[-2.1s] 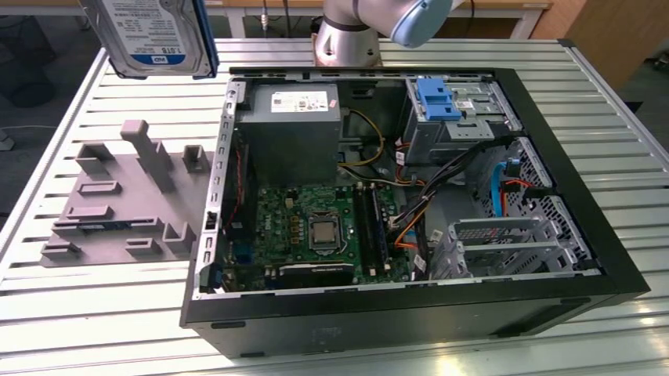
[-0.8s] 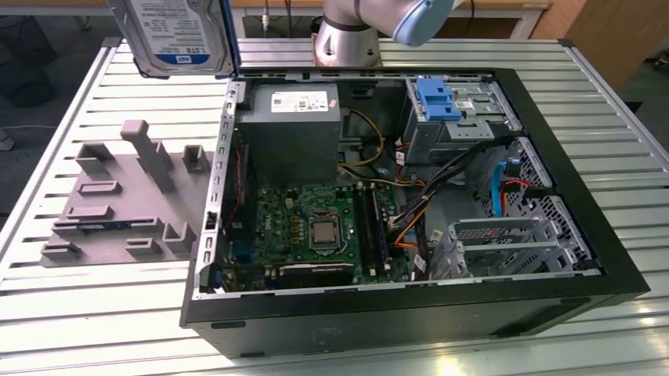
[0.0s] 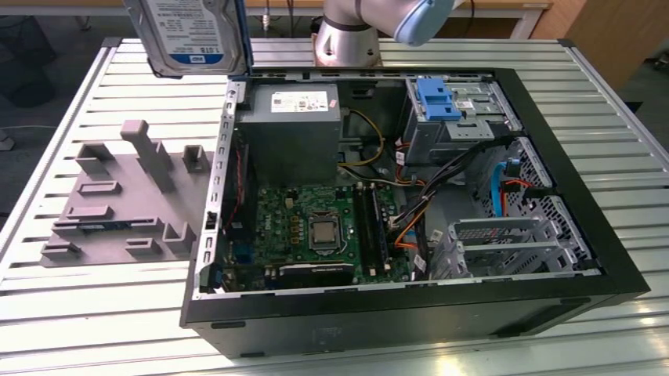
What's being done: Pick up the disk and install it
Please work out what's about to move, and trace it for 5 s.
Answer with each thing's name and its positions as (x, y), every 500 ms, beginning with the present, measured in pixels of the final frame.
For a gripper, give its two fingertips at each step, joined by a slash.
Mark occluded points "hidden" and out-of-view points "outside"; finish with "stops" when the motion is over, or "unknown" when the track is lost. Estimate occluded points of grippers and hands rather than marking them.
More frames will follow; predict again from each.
hard disk in blue caddy: (189, 16) (198, 16) (207, 16) (215, 16) (223, 16) (231, 16) (234, 16) stops

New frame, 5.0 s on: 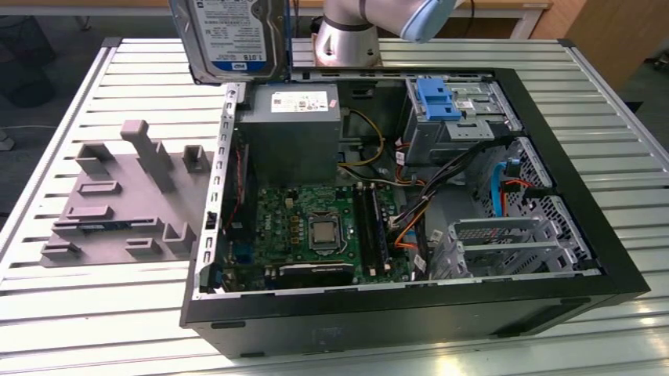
hard disk in blue caddy: (233, 21) (248, 22) (262, 23) (277, 24) (291, 25) (305, 26) (309, 26) (310, 26) (310, 26) (314, 27) (318, 28)

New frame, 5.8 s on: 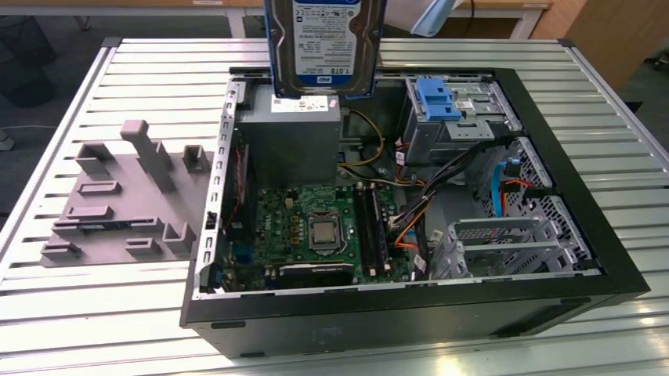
hard disk in blue caddy: (324, 30) (324, 30) (325, 30) (325, 31) (326, 34) (326, 39) (328, 43) (330, 51) (333, 60) (336, 70) (351, 73)
gripper: outside outside outside outside outside outside outside/(296, 1) outside/(297, 10) (298, 5)/(297, 23) (299, 16)/(299, 35) (316, 20)/(317, 40)

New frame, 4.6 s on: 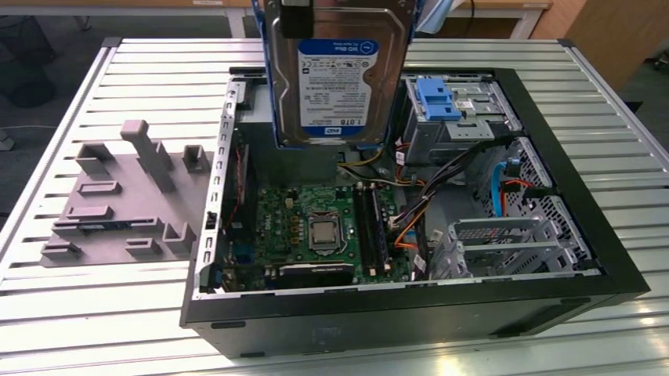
hard disk in blue caddy: (337, 72) (356, 73) (377, 75) (392, 76) (399, 76) (400, 77) (401, 79) (407, 84) (416, 91) (425, 98) (435, 107)
gripper: (301, 17)/(301, 37) (320, 20)/(322, 40) (347, 23)/(350, 42) (366, 24)/(370, 44) (367, 24)/(371, 44) (367, 24)/(371, 44) (368, 24)/(372, 44) (370, 35)/(375, 56) (373, 47)/(378, 70) (385, 50)/(391, 72) (410, 51)/(418, 74)

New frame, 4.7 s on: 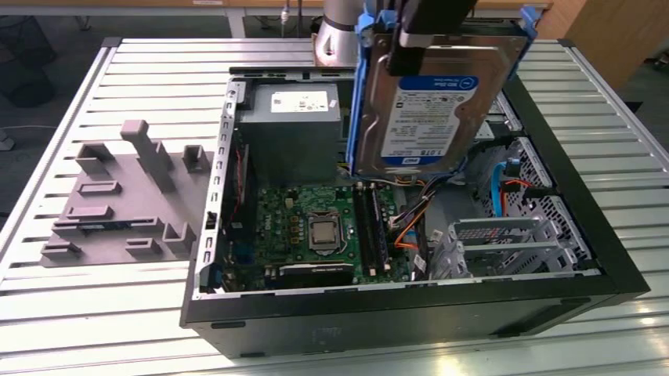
hard disk in blue caddy: (429, 101) (439, 111) (449, 120) (459, 128) (468, 130) (478, 133) (484, 137) (489, 143) (493, 148) (506, 153) (510, 154)
gripper: (396, 50)/(402, 73) (415, 53)/(423, 76) (420, 68)/(428, 92) (426, 80)/(434, 104) (443, 84)/(452, 109) (453, 86)/(463, 111) (453, 86)/(463, 111) (454, 90)/(464, 115) (459, 102)/(469, 128) (479, 107)/(490, 133) (482, 108)/(494, 134)

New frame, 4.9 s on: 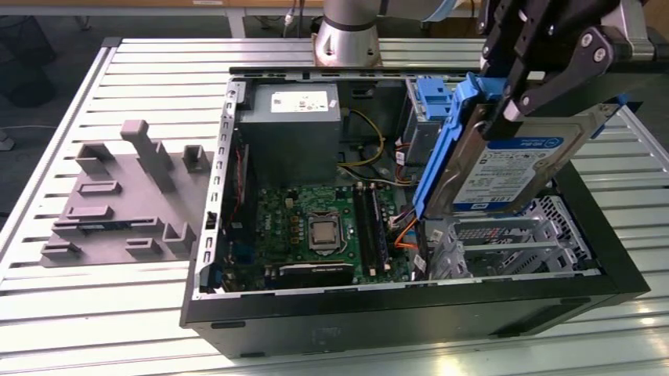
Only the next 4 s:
hard disk in blue caddy: (510, 154) (510, 154) (511, 154) (516, 155) (529, 157) (534, 159) (537, 162) (539, 164) (541, 166)
gripper: (482, 108)/(494, 134) (482, 108)/(494, 134) (483, 108)/(494, 134) (486, 110)/(498, 135) (503, 113)/(516, 139) (511, 120)/(524, 145) (517, 125)/(531, 150) stops

